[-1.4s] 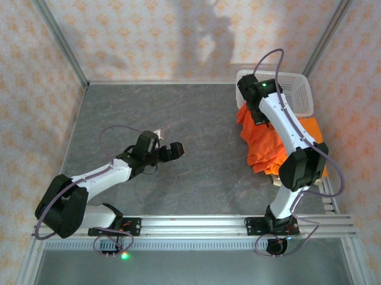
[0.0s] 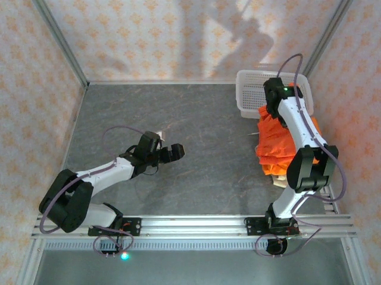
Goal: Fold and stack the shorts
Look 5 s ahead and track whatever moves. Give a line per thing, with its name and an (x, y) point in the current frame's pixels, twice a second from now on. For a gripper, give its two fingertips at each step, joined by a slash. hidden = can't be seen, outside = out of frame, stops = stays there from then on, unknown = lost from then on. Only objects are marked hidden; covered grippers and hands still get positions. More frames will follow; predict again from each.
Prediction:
red-orange shorts: (285, 134) (291, 134) (293, 137) (294, 138) (293, 138) (292, 140) (291, 140) (292, 144) stops
light orange folded shorts: (293, 148) (293, 148) (293, 148) (293, 148) (292, 149) (292, 149) (292, 149) (293, 154) stops
beige folded shorts: (289, 163) (289, 163) (289, 163) (289, 163) (289, 163) (289, 163) (289, 163) (292, 168) stops
robot's left gripper: (166, 156)/(183, 151) (167, 156)/(183, 151) (166, 155)/(182, 150) (166, 154)/(182, 149) (166, 154)/(182, 149) (166, 154)/(182, 149) (164, 153)/(180, 148) (163, 154)/(180, 149) (163, 154)/(180, 149) (143, 142)/(162, 138) (108, 143)/(132, 138)
robot's right gripper: (305, 119)/(305, 119) (313, 125)/(318, 123) (290, 111)/(315, 119) (254, 138)/(270, 151) (256, 152)/(271, 167) (258, 115)/(275, 129) (257, 108)/(271, 121) (255, 121)/(269, 134) (255, 113)/(268, 127) (257, 106)/(274, 116) (260, 131)/(279, 138)

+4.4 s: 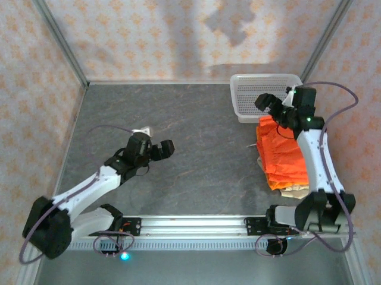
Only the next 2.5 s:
robot's left gripper: (153, 149)/(171, 145) (113, 140)/(136, 136) (101, 145)/(122, 138) (109, 138)/(129, 133) (111, 134)/(132, 130) (111, 134)/(132, 131)
robot's right gripper: (258, 102)/(274, 114) (259, 130)/(278, 138) (258, 130)/(277, 136) (256, 128)/(276, 132) stops

